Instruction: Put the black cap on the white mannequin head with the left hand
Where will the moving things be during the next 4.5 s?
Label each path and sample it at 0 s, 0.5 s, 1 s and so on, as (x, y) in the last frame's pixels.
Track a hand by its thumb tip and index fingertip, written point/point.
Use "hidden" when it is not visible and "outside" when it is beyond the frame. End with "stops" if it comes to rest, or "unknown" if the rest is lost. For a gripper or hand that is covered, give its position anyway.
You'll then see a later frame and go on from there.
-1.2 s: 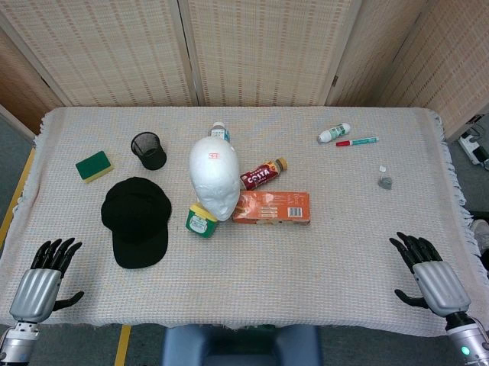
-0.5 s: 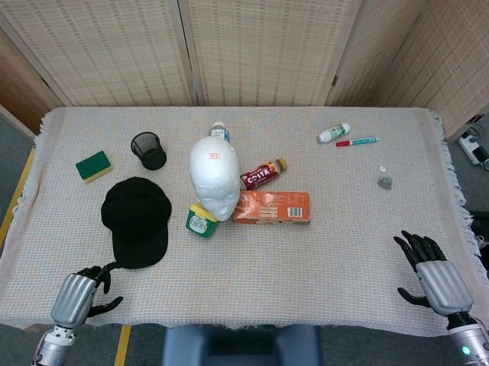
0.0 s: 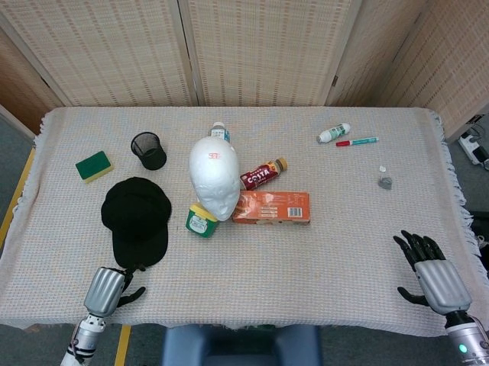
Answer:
black cap: (137, 220) (137, 220) (136, 220) (131, 213) (120, 199) (103, 191) (91, 162) (122, 133) (185, 142) (210, 168)
left robot hand: (145, 288)/(144, 269) (143, 275)/(143, 257) (138, 267)/(137, 249) (125, 258)/(122, 240) (112, 245)/(105, 231) (103, 236)/(94, 225) (93, 215)/(83, 204) (119, 193)/(111, 182) (172, 198)/(172, 188) (190, 217)/(194, 208)
right robot hand: (398, 287)/(393, 236) (400, 286)/(396, 235) (401, 287)/(397, 236) (400, 291)/(394, 239) (398, 294)/(391, 242) (398, 294)/(390, 242) (400, 293)/(394, 240) (408, 288)/(405, 235) (417, 284)/(417, 230) (419, 285)/(419, 229)

